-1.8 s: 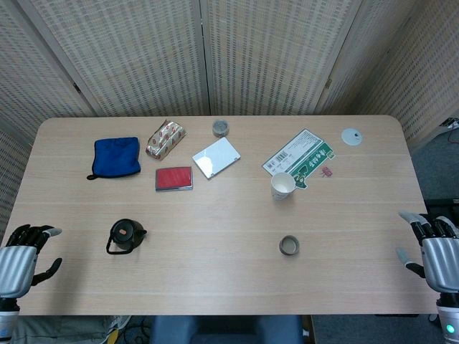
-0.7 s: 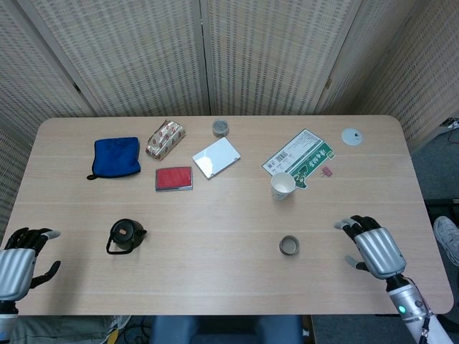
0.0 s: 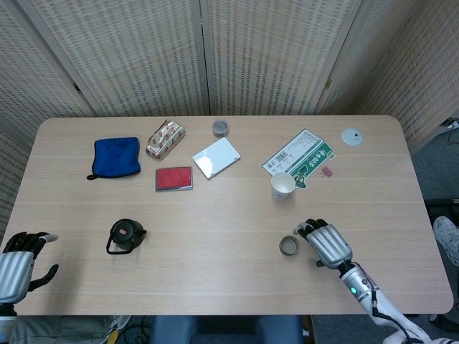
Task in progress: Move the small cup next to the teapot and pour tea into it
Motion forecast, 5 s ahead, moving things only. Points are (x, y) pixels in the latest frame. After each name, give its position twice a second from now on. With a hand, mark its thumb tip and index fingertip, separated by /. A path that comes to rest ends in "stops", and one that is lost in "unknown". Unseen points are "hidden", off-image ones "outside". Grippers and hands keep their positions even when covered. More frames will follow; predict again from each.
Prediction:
small gray teacup: (289, 245) (289, 245) (288, 245) (275, 240) (239, 230) (209, 228) (197, 228) (194, 228) stops
left robot hand: (57, 266)/(57, 237) (55, 266)/(56, 238) (54, 267)/(55, 238) (52, 267)/(52, 239) (50, 267)/(50, 239) (47, 269)/(47, 240) (45, 271)/(45, 242) (45, 272)/(45, 243) (47, 269)/(47, 241) (58, 262)/(59, 234) (71, 256)/(74, 228)
right robot hand: (311, 261)/(294, 231) (302, 258)/(286, 230) (295, 257)/(280, 230) (283, 252)/(267, 227) (249, 241)/(230, 218) (219, 238)/(199, 216) (207, 238)/(186, 217) (205, 237)/(182, 215) (218, 231)/(194, 205) (272, 219)/(256, 191) (341, 226)/(335, 195)

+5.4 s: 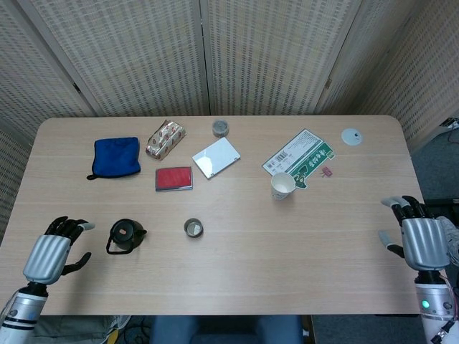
black teapot with handle: (127, 236) (127, 236) (127, 236) (127, 236) (126, 234) (125, 226) stops
left robot hand: (90, 254)/(94, 226) (117, 253)/(127, 219) (136, 256)/(148, 219) (138, 259)/(152, 224) (124, 253)/(138, 219) (115, 246)/(129, 212) (113, 247)/(125, 214) (112, 252)/(121, 225) (111, 252)/(119, 231) (112, 255)/(117, 236) (113, 258)/(116, 241)
right robot hand: (380, 233)/(382, 201) (388, 228)/(392, 196) (394, 229)/(399, 196) (397, 229)/(402, 197) (396, 230)/(400, 198) (397, 229)/(402, 197) (403, 226)/(409, 193) (406, 225)/(411, 192) (404, 228)/(410, 195) (406, 229)/(412, 197) (407, 230)/(413, 198)

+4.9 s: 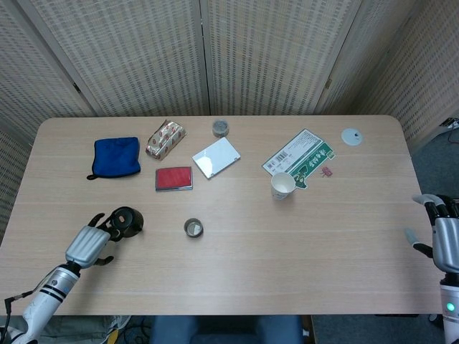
black teapot with handle: (125, 223) (125, 225) (123, 227) (123, 229) (121, 232) (118, 224) (120, 217) (134, 214) (151, 213) (158, 214) (161, 213)
left robot hand: (113, 257)/(117, 239) (114, 259)/(113, 249) (115, 261)/(111, 255) (127, 255)/(109, 248) (121, 240)/(113, 234) (118, 229)/(111, 228) (121, 219)/(109, 219) (135, 217)/(123, 213) (152, 218)/(143, 213) (160, 219)/(151, 214) (165, 219)/(156, 214)
right robot hand: (407, 230)/(413, 198) (407, 230)/(414, 199) (410, 231)/(415, 199) (413, 230)/(420, 198) (414, 230)/(423, 198) (416, 231)/(425, 199) (421, 229)/(431, 197) (428, 229)/(439, 196) (432, 231)/(443, 198) stops

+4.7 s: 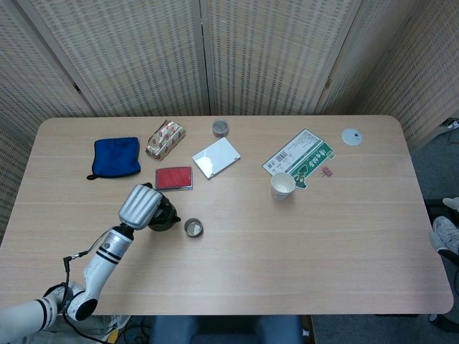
black teapot with handle: (160, 214) (161, 212) (163, 212) (167, 213) (170, 213) (169, 211) (170, 211) (168, 210) (168, 210) stops
left robot hand: (164, 219)/(154, 214) (166, 219)/(157, 214) (170, 219)/(161, 215) (179, 223)/(168, 218) (183, 225)/(173, 220) (184, 226)/(175, 221) (185, 226)/(175, 221) (183, 225)/(174, 220) (183, 224)/(174, 219) (184, 224)/(175, 219) (183, 220)/(174, 216)

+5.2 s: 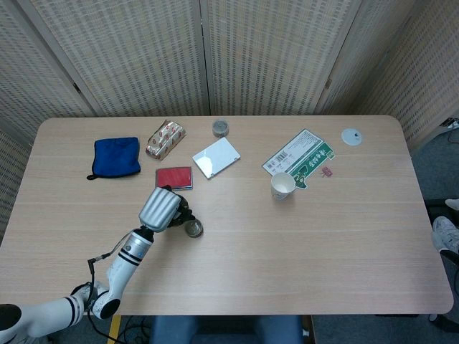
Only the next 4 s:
black teapot with handle: (173, 209) (158, 211) (143, 213) (144, 217) stops
left robot hand: (182, 219)/(173, 214) (158, 210)/(147, 205) (144, 211)/(133, 206) (145, 219)/(134, 214) (145, 224)/(136, 216) (143, 225)/(141, 206) (136, 224)/(141, 190) (111, 231)/(106, 199) (89, 252)/(81, 223)
right robot hand: (433, 234)/(446, 202) (430, 233)/(442, 201) (427, 232)/(438, 201) (426, 232)/(438, 201) (426, 232)/(437, 201) (426, 232)/(437, 201) (422, 234)/(432, 202) (397, 240)/(401, 209) (367, 249)/(366, 219)

